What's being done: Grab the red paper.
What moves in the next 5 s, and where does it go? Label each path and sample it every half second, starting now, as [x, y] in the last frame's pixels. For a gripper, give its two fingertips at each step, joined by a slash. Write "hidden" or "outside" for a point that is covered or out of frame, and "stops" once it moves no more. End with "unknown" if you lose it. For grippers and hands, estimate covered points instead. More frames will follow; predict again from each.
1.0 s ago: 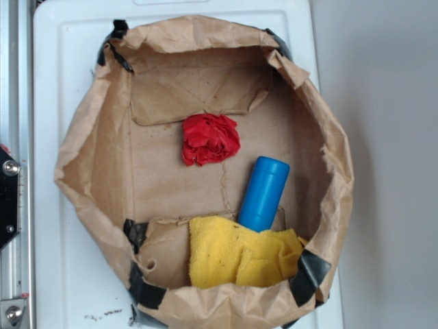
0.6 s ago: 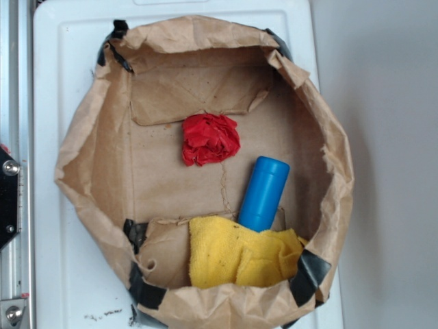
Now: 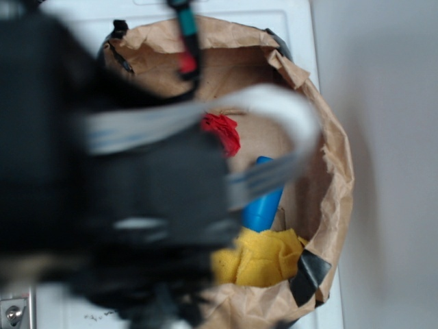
black robot gripper: [177, 168]/[164, 308] [285, 144]/[284, 289] [272, 161]/[267, 303] [259, 178]/[250, 316] [246, 159]/[237, 288] [225, 106]/[215, 228] [209, 93]/[201, 205] [211, 102]/[207, 208] [222, 110]/[220, 212] [223, 106]/[217, 208] [223, 98]/[215, 193]

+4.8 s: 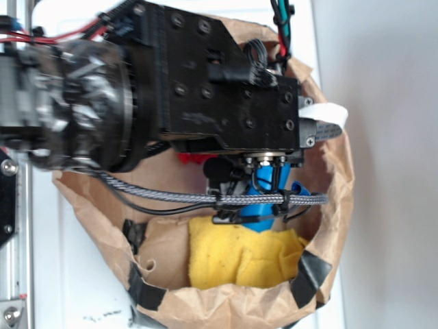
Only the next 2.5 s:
black robot gripper: [229, 95]/[222, 193] [214, 104]/[205, 192] [205, 113]/[195, 186] [203, 125]/[192, 179] [197, 148]/[185, 198] [192, 166]/[180, 214]

